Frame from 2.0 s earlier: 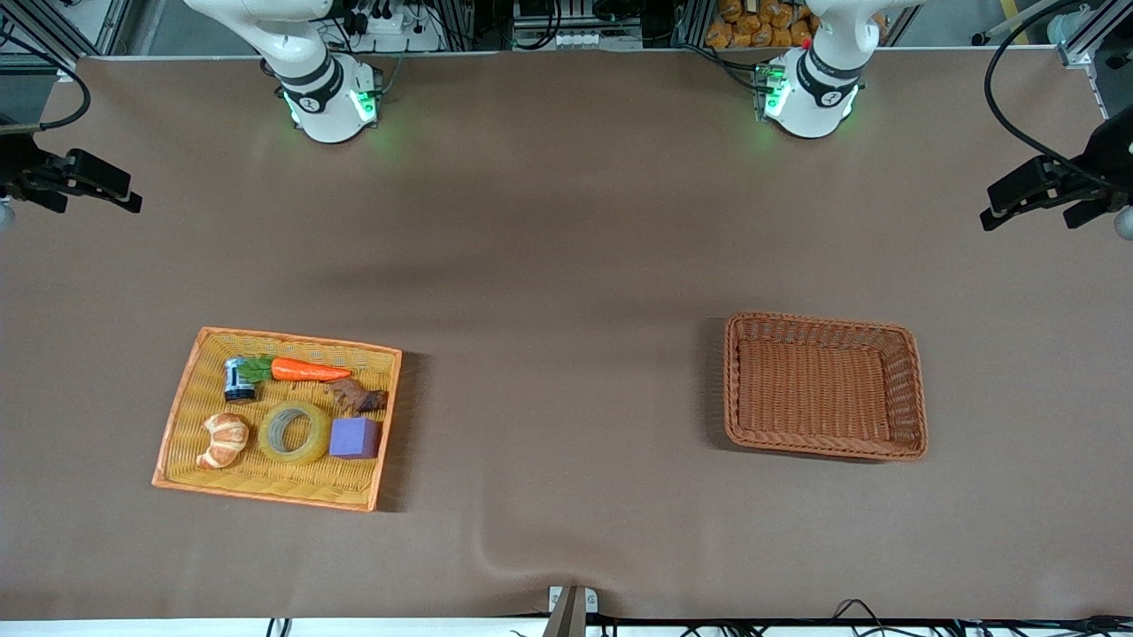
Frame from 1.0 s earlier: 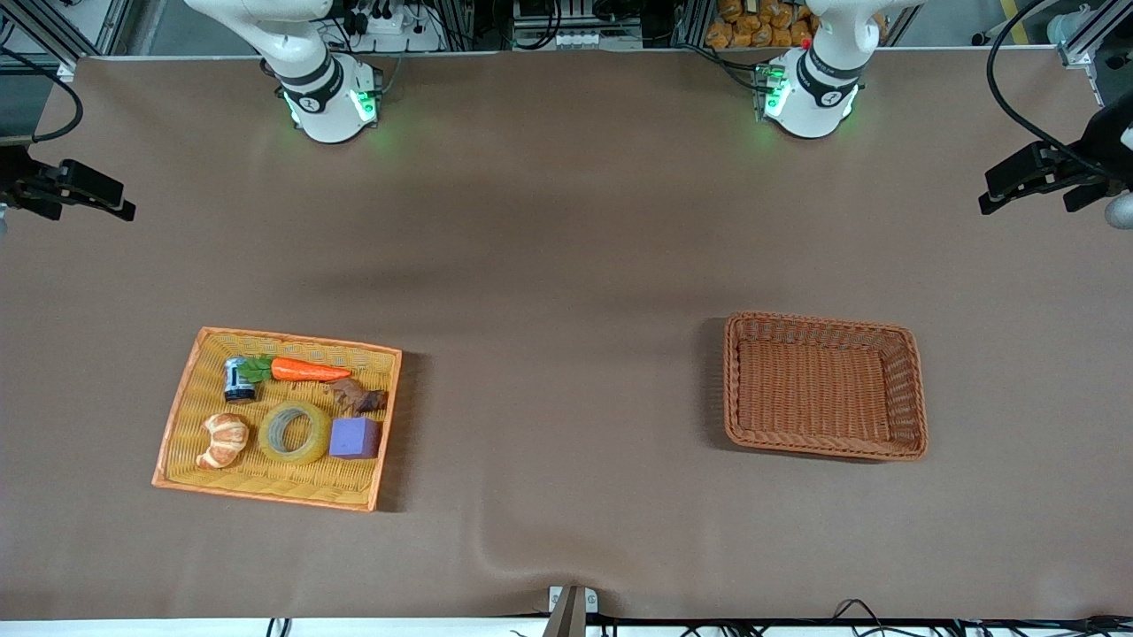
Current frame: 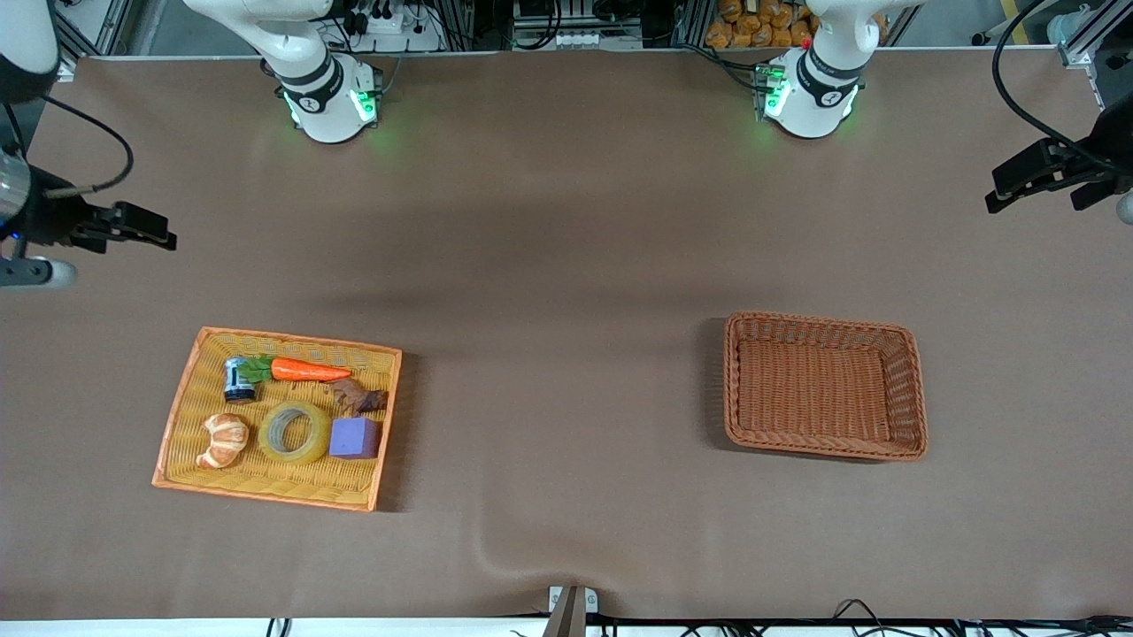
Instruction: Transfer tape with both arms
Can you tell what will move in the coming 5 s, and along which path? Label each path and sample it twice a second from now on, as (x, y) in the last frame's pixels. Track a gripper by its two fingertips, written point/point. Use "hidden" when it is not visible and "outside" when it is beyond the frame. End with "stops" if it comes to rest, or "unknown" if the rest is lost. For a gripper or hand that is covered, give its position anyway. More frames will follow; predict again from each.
yellow tape roll: (294, 434) (294, 434) (294, 434) (294, 434) (294, 434) (294, 434) (291, 435) (281, 426) (326, 403) (420, 384) (524, 370)
robot's left gripper: (992, 207)/(1071, 203) (991, 206)/(1070, 203) (986, 206)/(1065, 203) (977, 205)/(1057, 203) (972, 204)/(1051, 203) (970, 204)/(1049, 203) (970, 204)/(1049, 203) (968, 204)/(1048, 203) (962, 205)/(1041, 205) (958, 205)/(1037, 205) (954, 208)/(1032, 209)
robot's right gripper: (107, 246)/(171, 242) (151, 289)/(210, 285) (201, 362)/(253, 359) (223, 420)/(272, 419) (236, 428)/(280, 431) (257, 429)/(267, 430) (255, 431)/(265, 432) (238, 421)/(248, 423) (258, 392)/(269, 394) (388, 364)/(399, 369) (495, 357)/(504, 362)

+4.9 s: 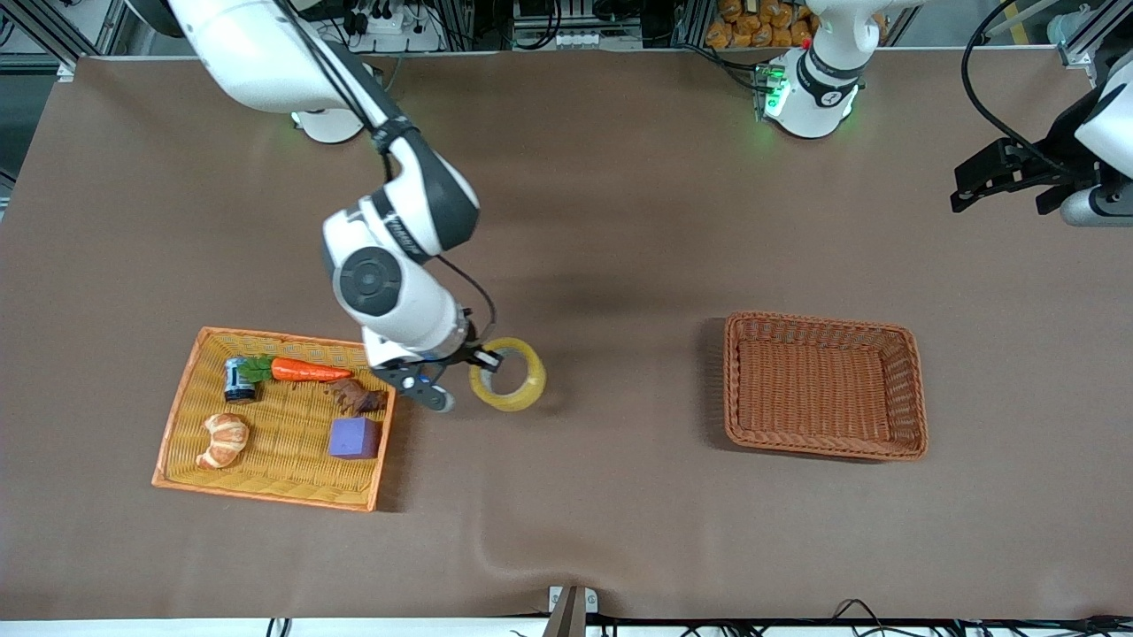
yellow tape roll: (508, 373) (577, 358) (588, 351) (593, 349) (593, 349) (593, 349) (593, 349) (593, 349) (620, 371) (733, 377) (798, 372)
robot's left gripper: (956, 206)/(1035, 207) (929, 224)/(1004, 227) (880, 258)/(950, 257) (820, 286)/(886, 277) (711, 332)/(772, 333) (605, 344)/(658, 345) (587, 354)/(634, 355) (598, 358)/(630, 358) (623, 368)/(635, 367) (770, 373)/(783, 369) (850, 370)/(861, 367)
robot's right gripper: (475, 356)/(485, 361) (547, 341)/(556, 345) (568, 326)/(578, 330) (559, 335)/(569, 340) (503, 364)/(513, 369) (368, 359)/(382, 364) (226, 343)/(270, 346) (142, 327)/(206, 327) (102, 270)/(173, 267) (91, 250)/(165, 247) (90, 246)/(164, 244)

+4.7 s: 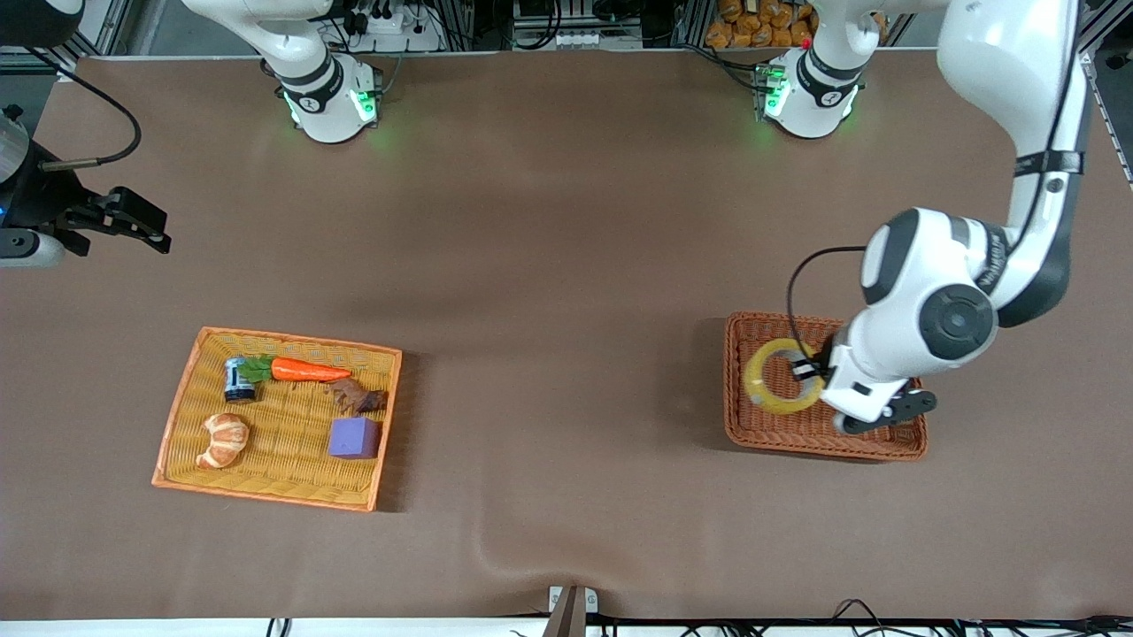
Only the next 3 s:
yellow tape roll: (782, 375) (805, 370) (828, 364) stops
robot's left gripper: (805, 370)/(817, 366) (858, 366)/(869, 363) (867, 367)/(897, 360) (918, 300)/(989, 291) (921, 248)/(997, 240) (935, 239)/(1011, 229) (932, 239)/(1008, 229)
robot's right gripper: (91, 250)/(165, 247) (87, 241)/(161, 240) (81, 232)/(155, 232) (48, 226)/(124, 229) (33, 225)/(108, 229) (50, 211)/(123, 213) (33, 211)/(107, 206)

